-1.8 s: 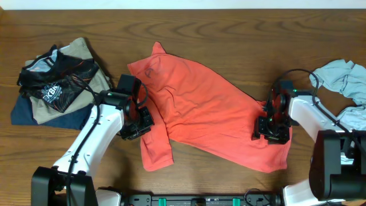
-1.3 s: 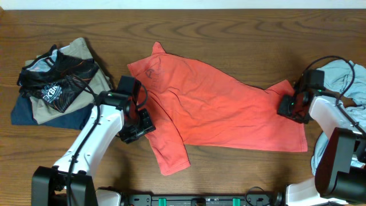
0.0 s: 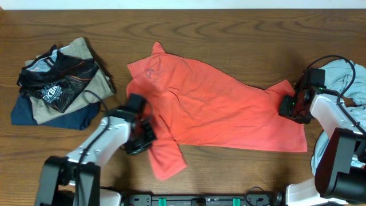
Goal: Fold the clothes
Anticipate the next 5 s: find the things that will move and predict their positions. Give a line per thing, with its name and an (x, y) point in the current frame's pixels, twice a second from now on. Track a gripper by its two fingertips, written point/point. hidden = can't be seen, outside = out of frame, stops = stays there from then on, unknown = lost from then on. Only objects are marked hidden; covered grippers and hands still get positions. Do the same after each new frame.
red t-shirt: (207, 109) (202, 110) (201, 110) (202, 110) (202, 110) (199, 100) (210, 91) (221, 100) (215, 90) (204, 44) (189, 35)
robot's left gripper: (150, 147)/(151, 147) (128, 137)/(128, 136) (129, 137)/(129, 137) (129, 138)/(129, 137) (129, 138)/(129, 138) (132, 104)/(132, 104) (102, 70)/(103, 70) (76, 66)/(77, 66) (107, 40)/(108, 39) outside (94, 1)/(95, 1)
robot's right gripper: (281, 112)/(289, 115) (276, 114)/(286, 118) (286, 137)/(293, 142) (296, 145)/(308, 157) (299, 141)/(299, 141) (308, 112)/(308, 112) (344, 75)/(344, 75) outside (325, 30)/(325, 30) outside outside

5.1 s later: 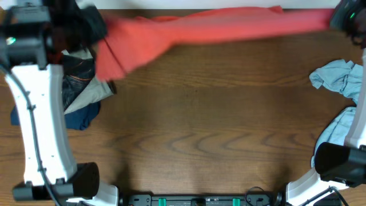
red t-shirt: (186, 33) (212, 77) (208, 97) (208, 94) (206, 82) (205, 79) (205, 76) (205, 75) (206, 77) (210, 85) (213, 86)
robot's left gripper: (107, 30)/(107, 30) (141, 123)/(141, 123) (135, 159)/(136, 159) (125, 138)/(125, 138) (121, 93)/(121, 93) (124, 83)/(127, 80) (124, 113)/(137, 103) (124, 124)/(137, 115) (130, 118)/(131, 117) (112, 122)/(112, 122) (97, 122)/(105, 117)
robot's right gripper: (343, 19)/(343, 19) (305, 106)/(305, 106) (308, 139)/(308, 139) (315, 126)/(315, 126) (314, 95)/(314, 95) (301, 81)/(304, 83) (293, 92)/(299, 95) (291, 101)/(302, 106) (297, 104)/(297, 104) (309, 113)/(309, 113) (313, 112)/(313, 112)

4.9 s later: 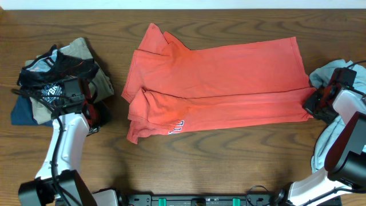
red t-shirt: (213, 86) (213, 86) (212, 86) (212, 86) (211, 88) (211, 92) stops
robot's left gripper: (96, 121)/(103, 116) (123, 136)/(137, 127) (131, 143)/(144, 136) (133, 138)/(133, 137) (112, 132)/(113, 132) (102, 142)/(107, 140) (103, 131)/(109, 129) (124, 117)/(129, 115) stops
robot's right gripper: (313, 112)/(313, 112) (313, 112)/(313, 112) (313, 112)/(313, 112) (313, 112)/(313, 112) (312, 113)/(312, 113) (309, 117)/(309, 117) (314, 116)/(322, 123) (313, 108)/(324, 117) (306, 108)/(308, 110) (306, 105)/(309, 107) (302, 103)/(302, 103)

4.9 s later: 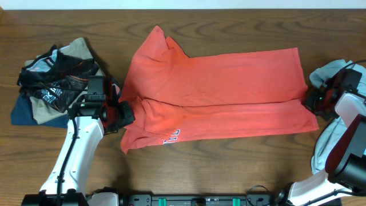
robot's left gripper: (125, 118)/(131, 116) (125, 118)/(131, 116) (125, 115)/(131, 113) (132, 110)/(138, 108) (160, 120)/(172, 121) (164, 121)/(178, 125) (174, 119)/(183, 123) (178, 116)/(178, 116) (177, 106)/(178, 106) (177, 110)/(178, 110) (179, 111)/(180, 112)
robot's right gripper: (307, 104)/(307, 104) (312, 82)/(312, 83) (306, 104)/(307, 105) (305, 115)/(305, 115) (305, 123)/(305, 123) stops

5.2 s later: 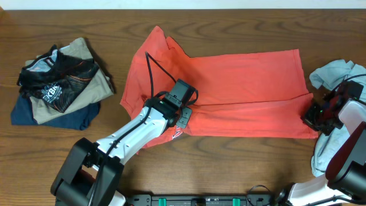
red t-shirt: (211, 94) (211, 94) (211, 94) (211, 95) (211, 95) (212, 96) (211, 98) (209, 105) (207, 117) stops
robot's left gripper: (178, 113)/(180, 113) (177, 115)/(179, 116) (178, 115)/(179, 116) (181, 95)/(181, 95) (146, 103)/(162, 105) (151, 107)/(163, 107) (144, 118)/(157, 117) (134, 135)/(149, 131) (125, 149)/(142, 145) (124, 91)/(151, 87) (124, 65)/(149, 64)
robot's right gripper: (305, 123)/(305, 123) (305, 123)/(305, 123) (305, 123)/(305, 123) (305, 123)/(305, 123) (304, 124)/(306, 125) (303, 116)/(303, 116) (294, 114)/(294, 114) (304, 131)/(304, 131) (305, 133)/(307, 135) (304, 96)/(314, 102) (298, 100)/(309, 106)

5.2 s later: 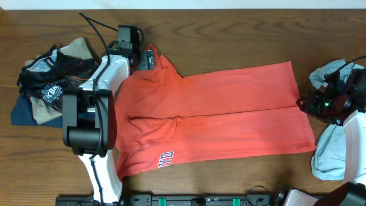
red t-shirt: (206, 117) (206, 117) (206, 117) (206, 118) (207, 119) (207, 119) (208, 122) (207, 132) (207, 137) stops
robot's left gripper: (124, 61)/(149, 60) (136, 69)/(154, 70) (146, 73)/(146, 73) (140, 65)/(141, 65) (139, 78)/(140, 78) (139, 82)/(140, 82) (138, 86)/(139, 86) (131, 101)/(132, 101) (132, 129)/(133, 128) (124, 150)/(138, 148) (130, 135)/(144, 132)
robot's right gripper: (298, 101)/(308, 106) (299, 99)/(309, 104) (303, 92)/(310, 95) (286, 69)/(302, 72) (280, 60)/(295, 63) (285, 62)/(285, 62) (295, 71)/(295, 71) (314, 96)/(314, 96) (322, 112)/(322, 112) (319, 113)/(329, 117) (304, 110)/(319, 114)

